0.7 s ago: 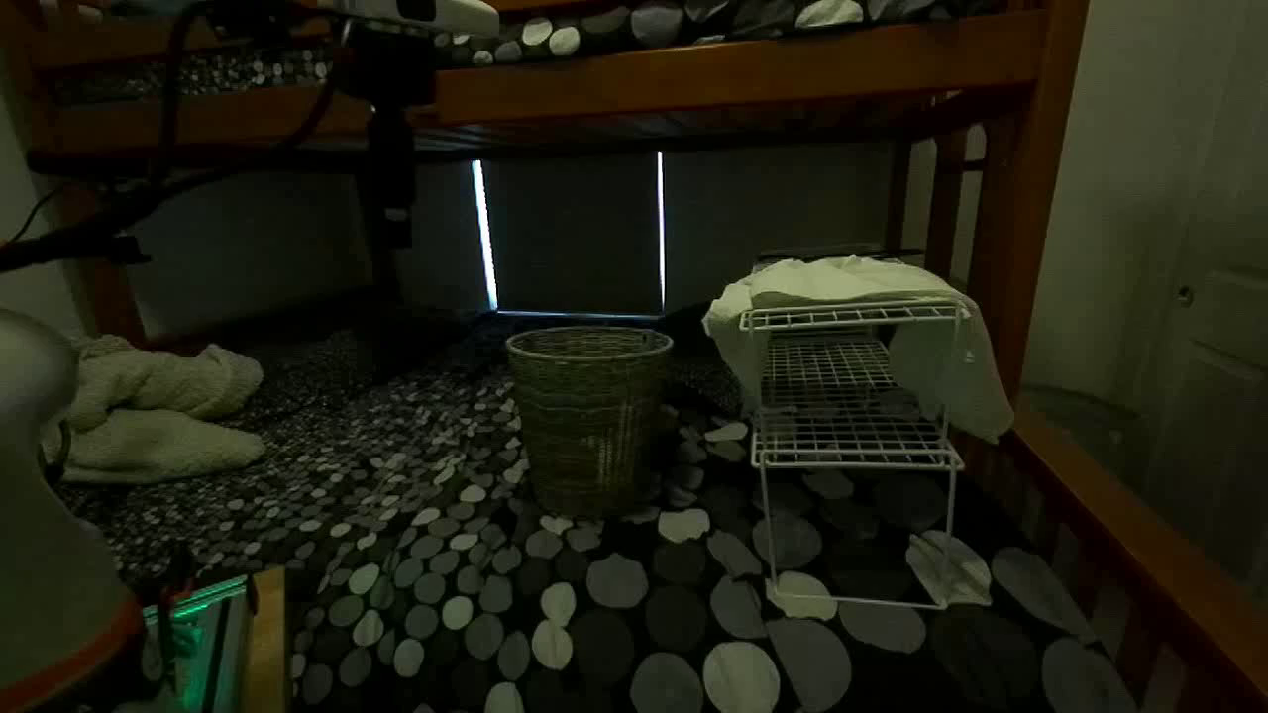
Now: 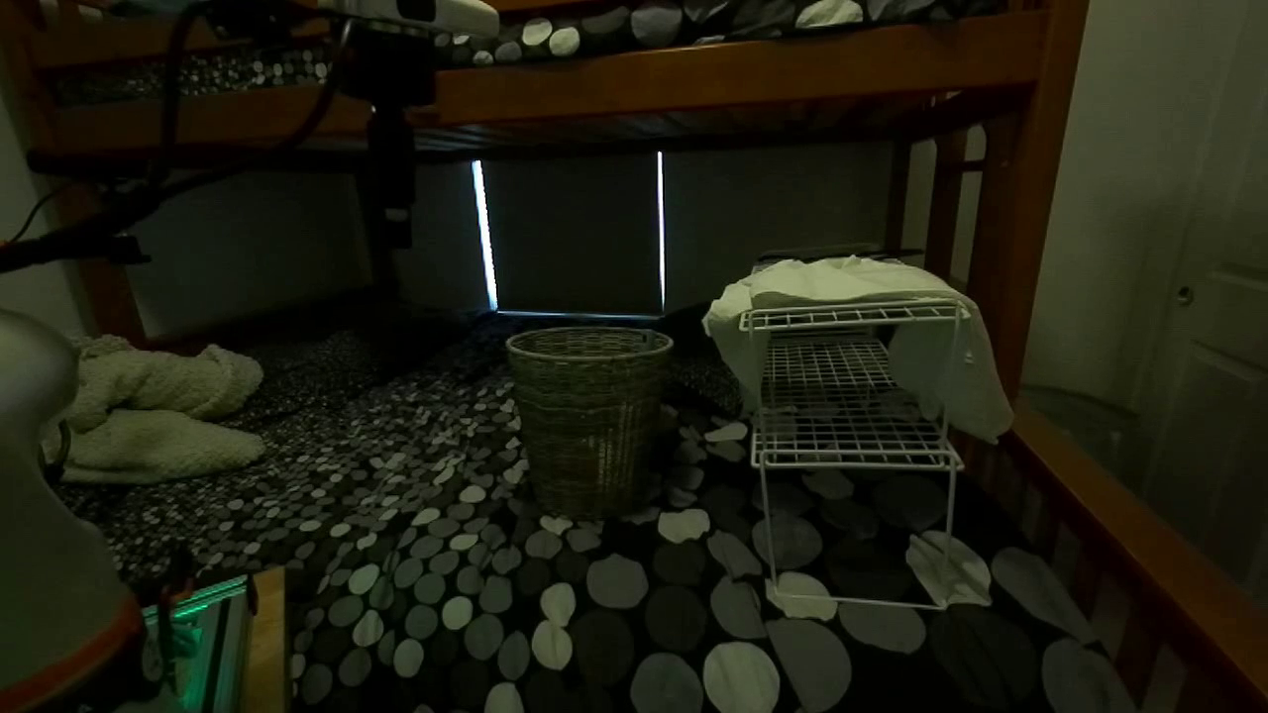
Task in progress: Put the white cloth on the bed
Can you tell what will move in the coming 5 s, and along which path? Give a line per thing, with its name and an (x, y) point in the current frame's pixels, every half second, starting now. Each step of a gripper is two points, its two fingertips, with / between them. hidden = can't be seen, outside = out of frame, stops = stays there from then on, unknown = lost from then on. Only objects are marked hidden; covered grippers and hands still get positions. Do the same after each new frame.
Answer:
white cloth: (856, 317) (856, 317) (856, 317) (856, 317) (856, 317) (856, 317) (856, 317) (856, 317) (856, 317) (843, 296) (778, 254)
gripper: (401, 248)/(396, 222) (403, 247)/(398, 221) (577, 179)/(569, 156) (689, 198)/(685, 163) (685, 183)/(681, 148) (704, 211)/(703, 173) (756, 288)/(755, 247) (786, 300)/(784, 267) (792, 300)/(792, 292) (783, 236)/(783, 235) (714, 49)/(714, 48)

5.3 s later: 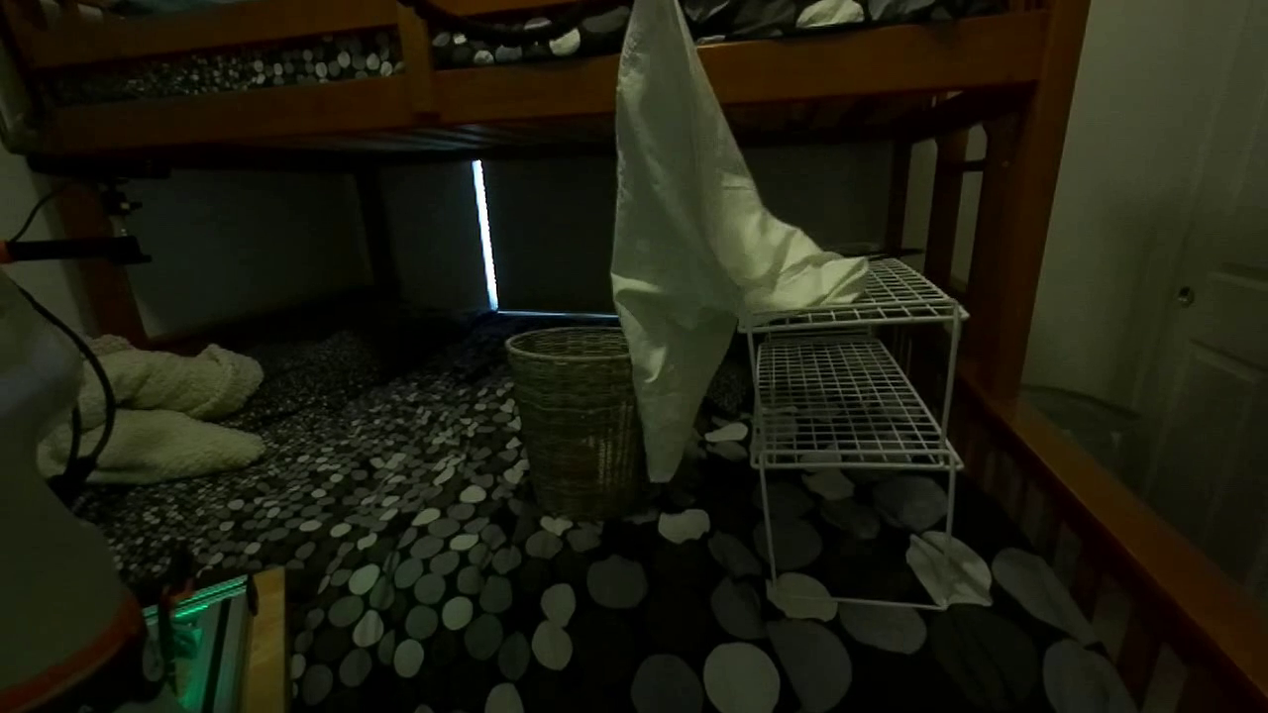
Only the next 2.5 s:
white cloth: (697, 230) (607, 214) (516, 198) (457, 233) (419, 302) (382, 371)
gripper: outside outside outside outside (359, 25)/(359, 25) (343, 57)/(331, 52)

